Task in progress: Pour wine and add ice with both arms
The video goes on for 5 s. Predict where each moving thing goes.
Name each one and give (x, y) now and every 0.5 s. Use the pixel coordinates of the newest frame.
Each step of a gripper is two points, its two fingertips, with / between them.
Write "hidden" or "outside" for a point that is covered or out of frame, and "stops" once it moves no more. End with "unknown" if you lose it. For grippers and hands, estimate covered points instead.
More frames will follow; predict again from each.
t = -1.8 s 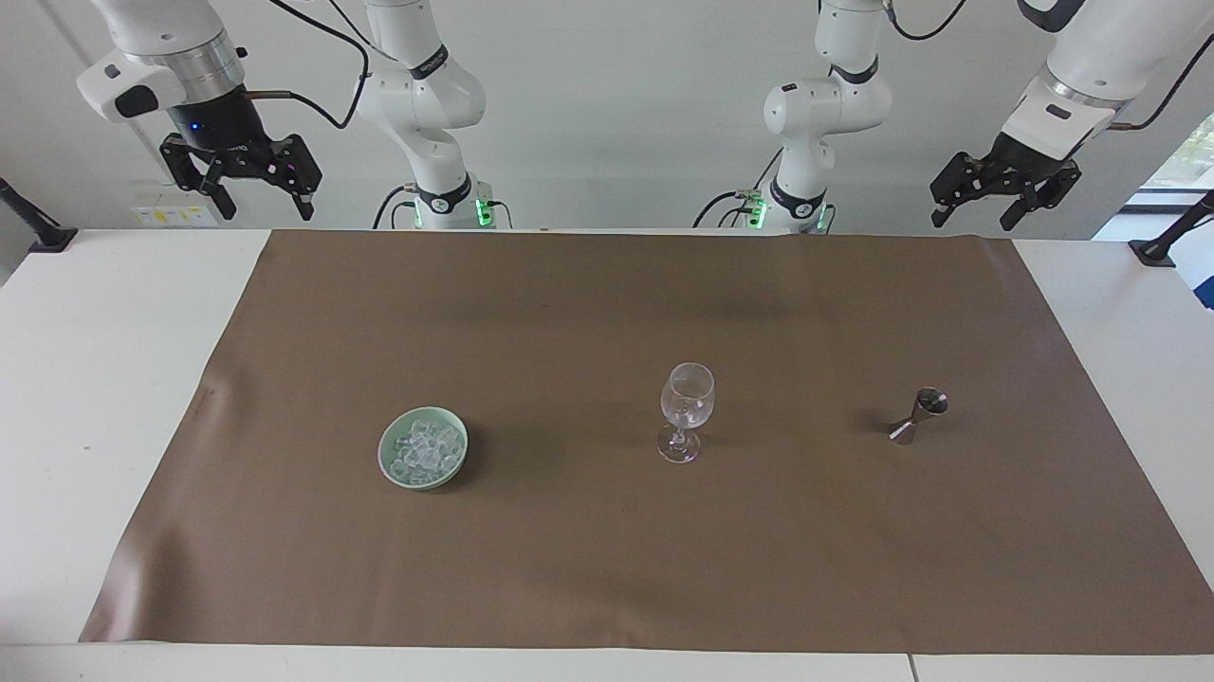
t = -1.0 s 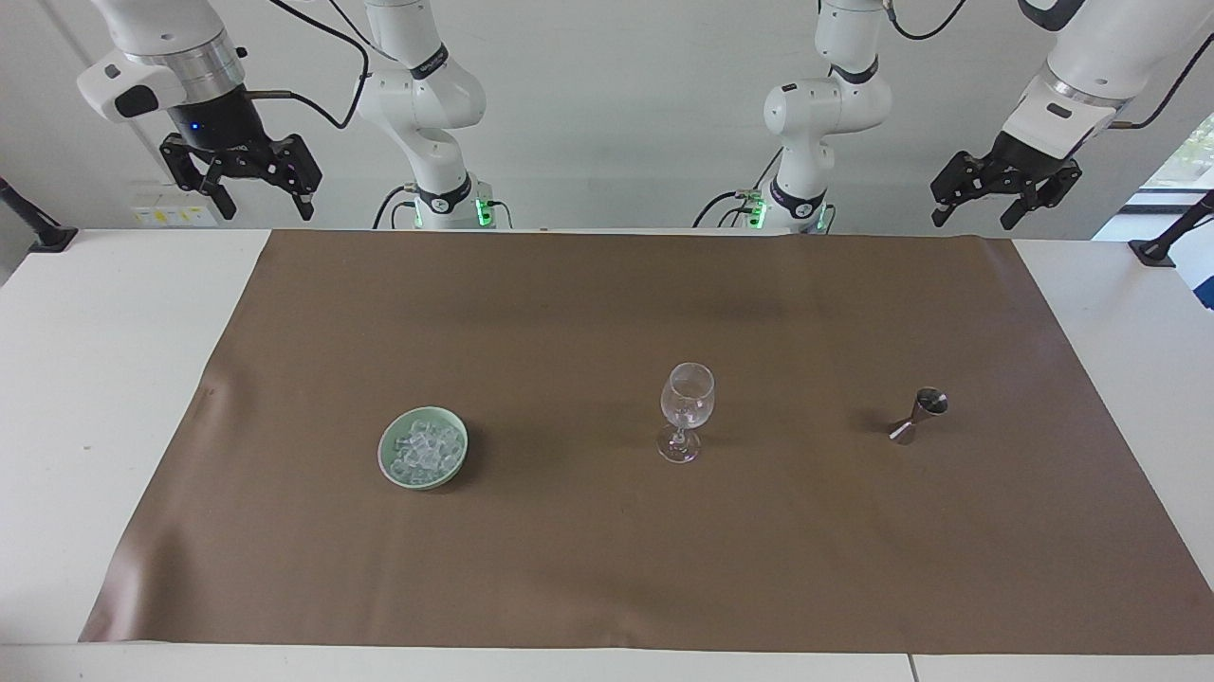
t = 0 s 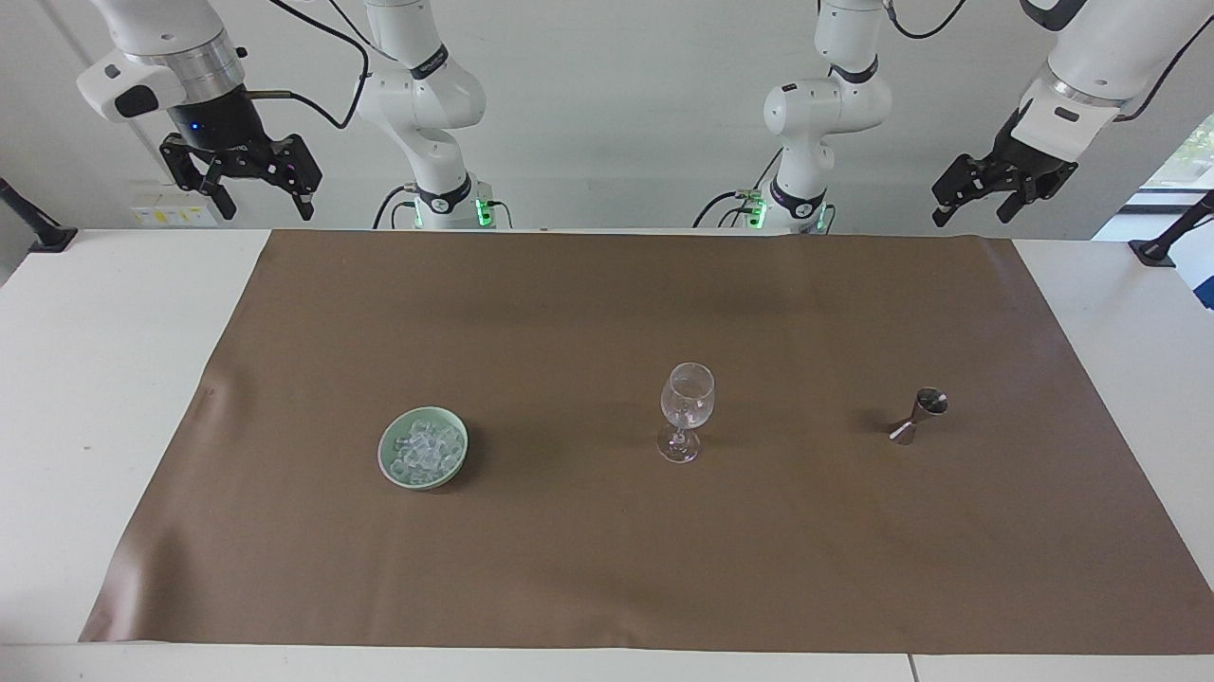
robot's left gripper: (942, 222)/(1002, 217) (953, 221)/(1007, 210) (942, 213)/(995, 202) (936, 212)/(980, 195) (974, 235)/(993, 211) (1011, 297)/(999, 260) (1030, 338)/(999, 295) (1018, 379)/(980, 335) (1006, 391)/(966, 348) (986, 407)/(947, 365) (966, 411)/(927, 372)

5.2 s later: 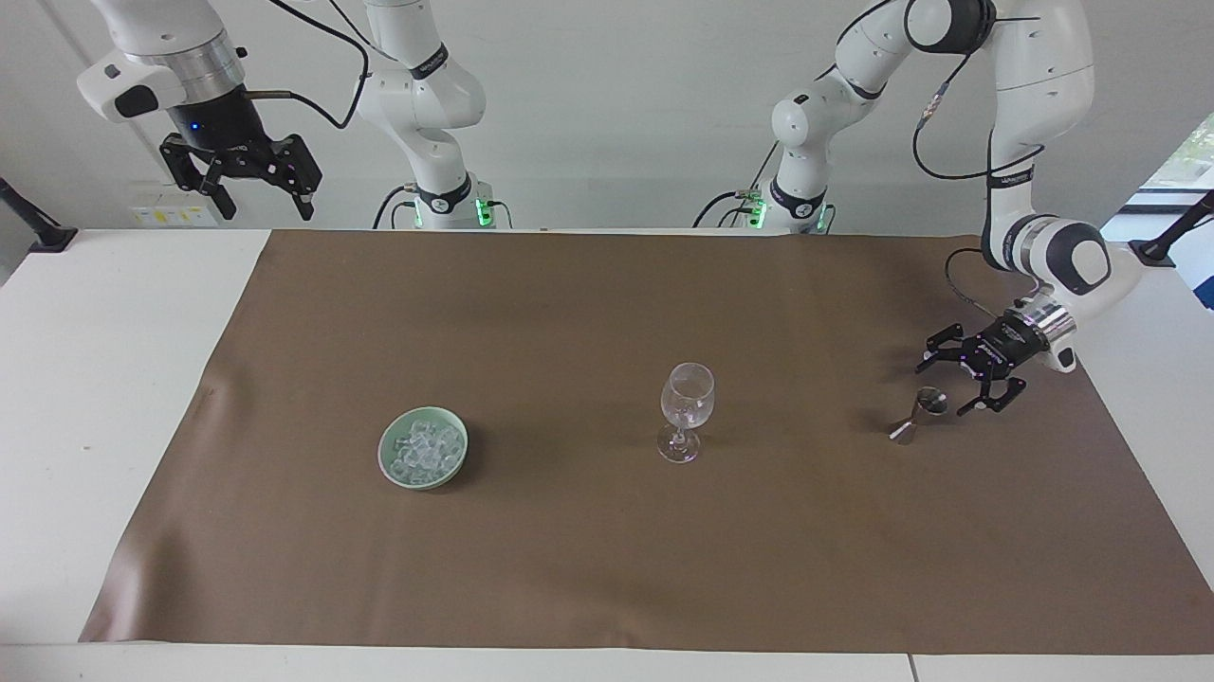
robot's left gripper: (960, 413)/(921, 375) (954, 425)/(911, 387) (959, 431)/(914, 395) (957, 431)/(911, 395) (944, 437)/(899, 400) (942, 442)/(895, 406) (943, 443)/(896, 407) (941, 444)/(897, 410) (934, 442)/(900, 417) (929, 441)/(901, 420) (924, 439)/(904, 424)

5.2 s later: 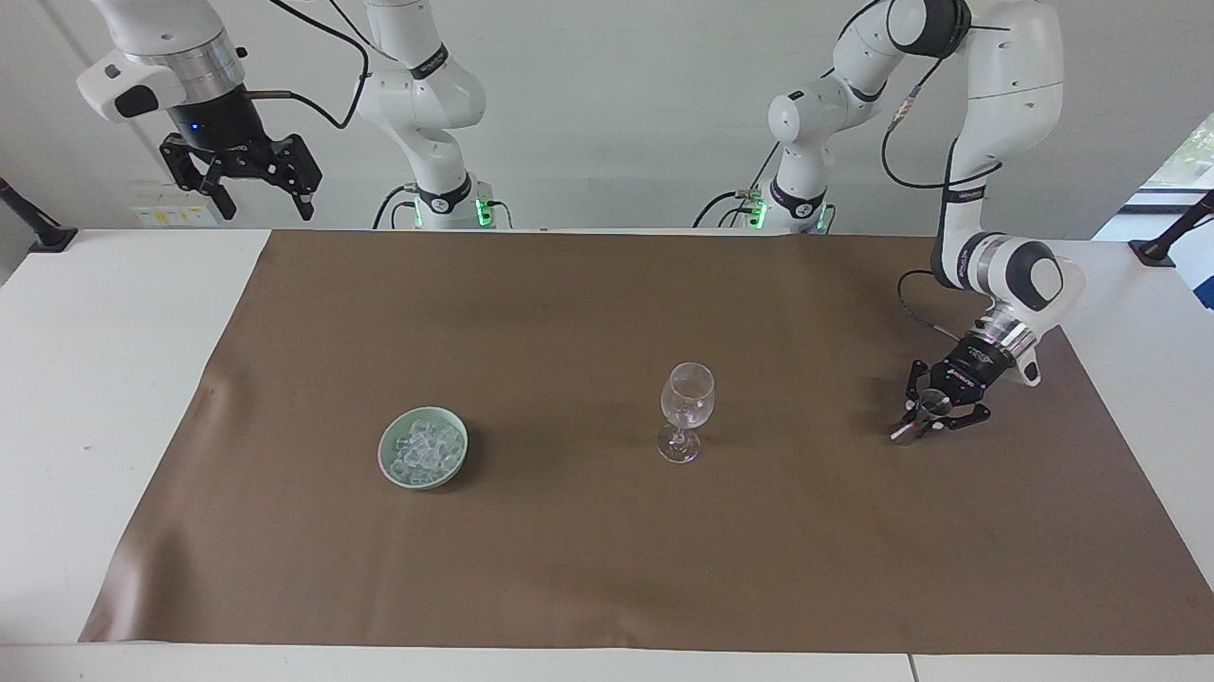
metal jigger: (920, 415) (919, 417) (918, 417) (918, 416) (919, 413) (908, 406) (876, 396) (847, 391) (809, 387) (777, 385) (766, 386)
robot's left gripper: (921, 438)/(906, 426) (918, 437)/(907, 428) (915, 437)/(904, 428) (915, 437)/(904, 428) (917, 436)/(906, 427) (904, 427)/(892, 418) (864, 420)/(854, 411) (846, 415)/(835, 405) (803, 409)/(793, 399) (763, 408)/(754, 398) (758, 411)/(749, 401)

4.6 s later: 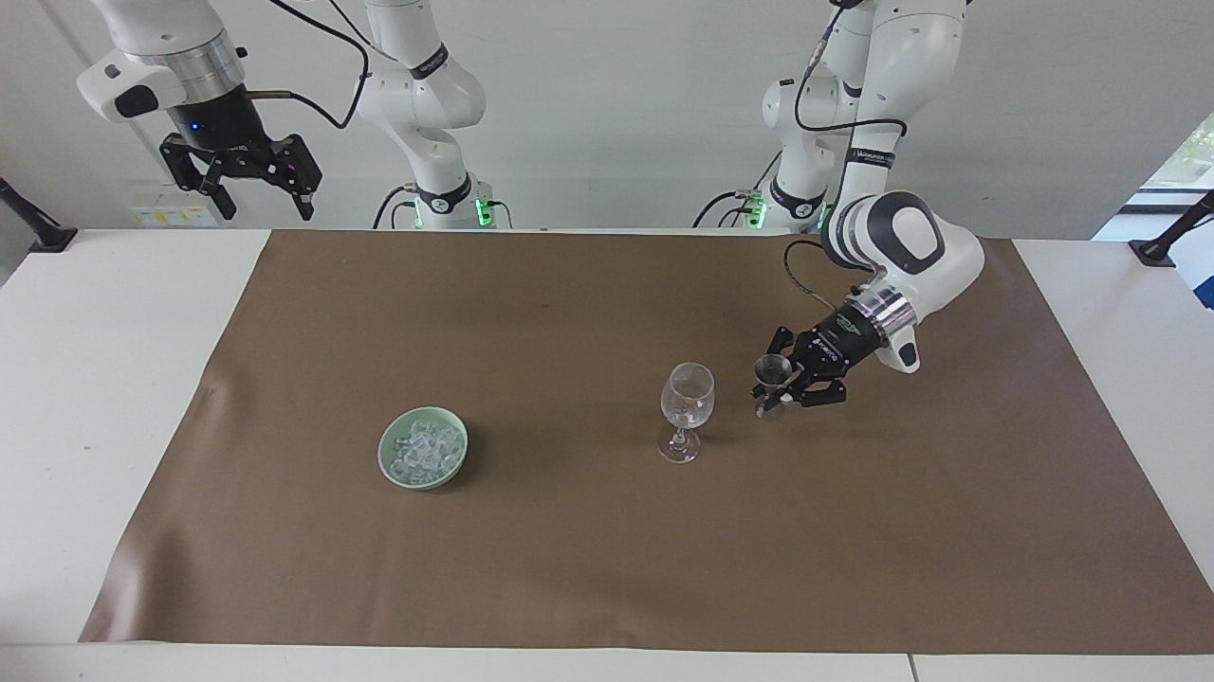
metal jigger: (772, 385) (764, 387) (758, 388) (752, 388) (747, 388) stops

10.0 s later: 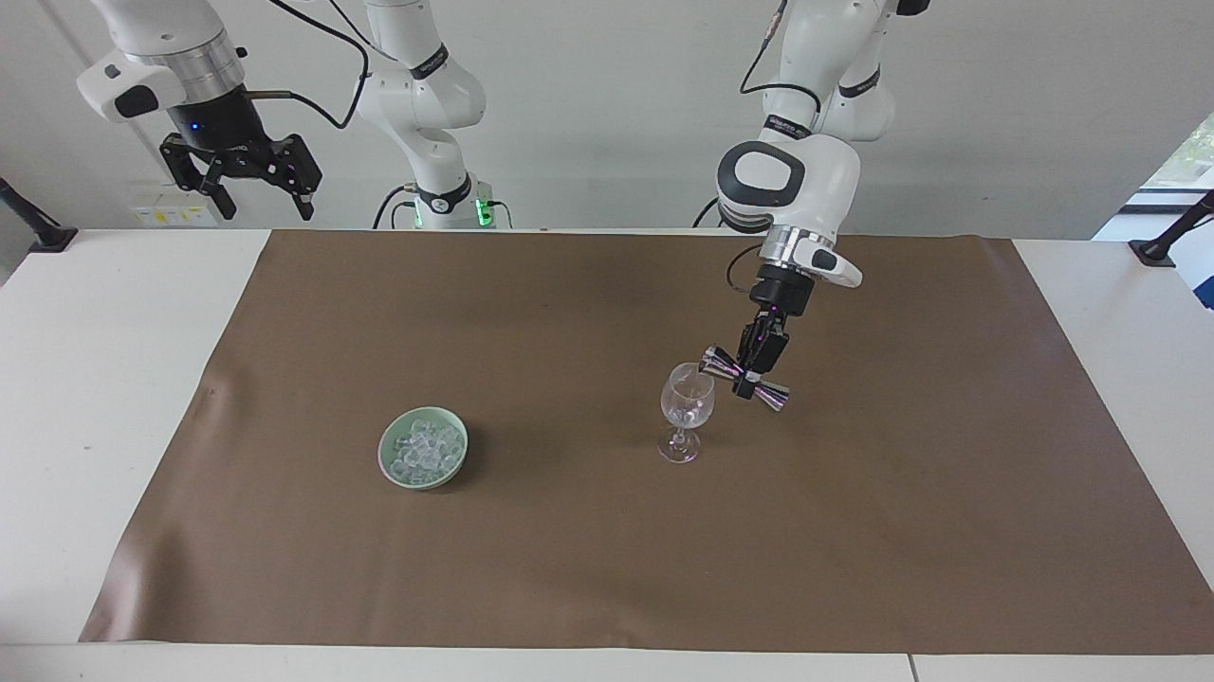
robot's right gripper: (233, 213)/(305, 214) (233, 213)/(305, 214) (232, 213)/(304, 214) (231, 213)/(303, 214) (231, 213)/(303, 214) (231, 213)/(303, 214) (231, 213)/(303, 214) (230, 214)/(303, 216) (243, 223)/(313, 228) (293, 274)/(358, 277) (347, 361)/(408, 361)

